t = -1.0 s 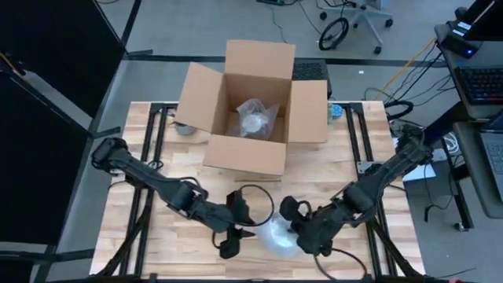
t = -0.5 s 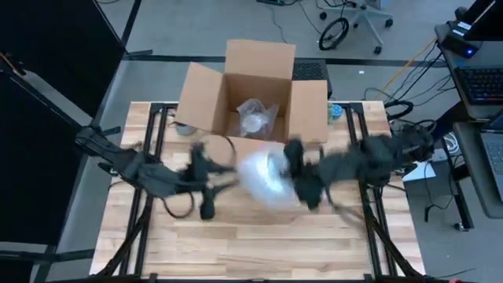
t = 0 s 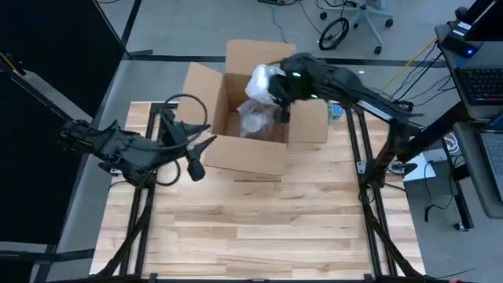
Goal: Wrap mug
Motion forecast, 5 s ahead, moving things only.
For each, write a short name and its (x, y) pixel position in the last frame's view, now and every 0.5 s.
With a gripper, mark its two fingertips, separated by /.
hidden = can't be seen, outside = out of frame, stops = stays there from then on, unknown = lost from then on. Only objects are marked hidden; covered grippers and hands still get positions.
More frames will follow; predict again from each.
bubble-wrapped white mug: (265, 85) (262, 98) (259, 111) (261, 115) (262, 114) stops
left gripper: (217, 136)/(211, 125) (217, 137)/(212, 129) (216, 137)/(213, 134) (215, 142)/(213, 139) (211, 153)/(209, 151) (206, 165)/(205, 163) (199, 161)/(199, 159) (199, 158)/(199, 156) (201, 163)/(201, 161) stops
right gripper: (266, 94)/(267, 90) (258, 103)/(259, 98) (249, 112)/(250, 106) (260, 117)/(262, 111) (283, 136)/(284, 132) (306, 155)/(306, 152) (313, 167)/(313, 165) stops

